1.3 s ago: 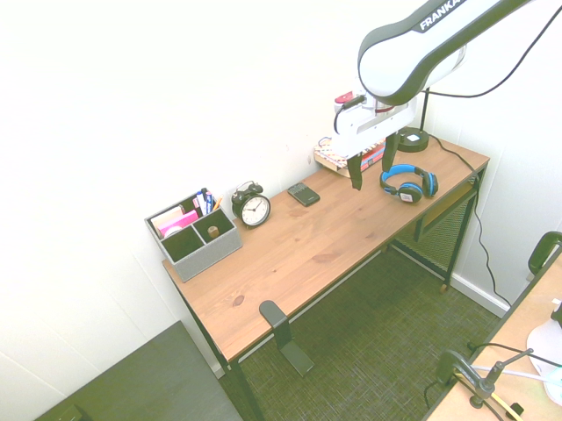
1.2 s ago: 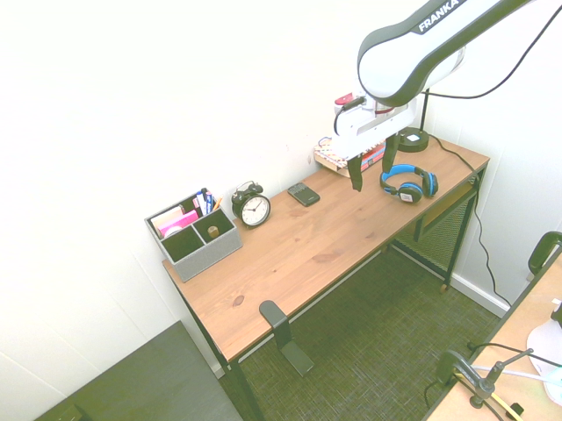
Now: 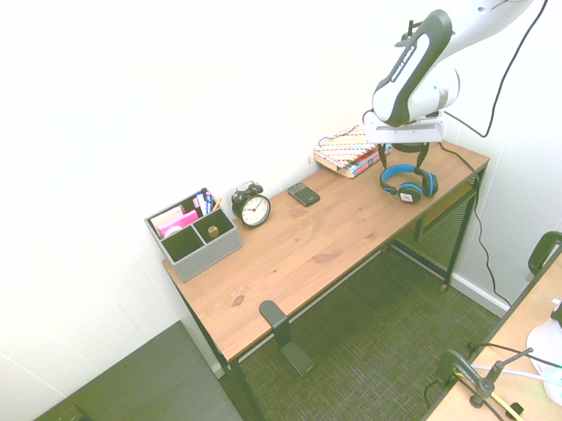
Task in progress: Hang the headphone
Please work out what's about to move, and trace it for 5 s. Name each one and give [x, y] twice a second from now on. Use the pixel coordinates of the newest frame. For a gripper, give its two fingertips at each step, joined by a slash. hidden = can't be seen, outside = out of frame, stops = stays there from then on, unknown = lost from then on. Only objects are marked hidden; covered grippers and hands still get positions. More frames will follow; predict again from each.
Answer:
black and blue headphones: [409, 183] [409, 183] [409, 183] [407, 183] [409, 180] [422, 173] [407, 165] [373, 220] [345, 296] [339, 350] [331, 365]
robot gripper: [385, 169]/[417, 168] [378, 175]/[408, 175] [370, 176]/[399, 175] [372, 177]/[393, 176] [377, 177]/[389, 176] [391, 175]/[396, 174] [375, 167]/[380, 166] [333, 230]/[339, 228] [304, 306]/[310, 303] [298, 355]/[303, 352] [291, 368]/[296, 365]

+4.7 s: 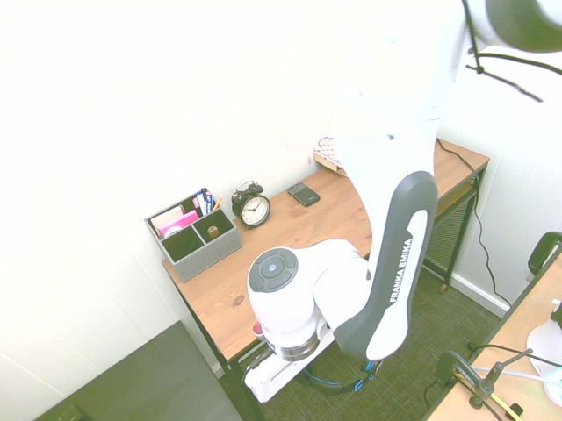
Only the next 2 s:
black and blue headphones: [341, 365] [327, 365] [318, 369] [309, 368] [299, 366]
robot gripper: [298, 369]/[303, 366] [287, 368]/[292, 364] [280, 369]/[289, 362] [281, 368]/[296, 350] [288, 363]/[311, 332]

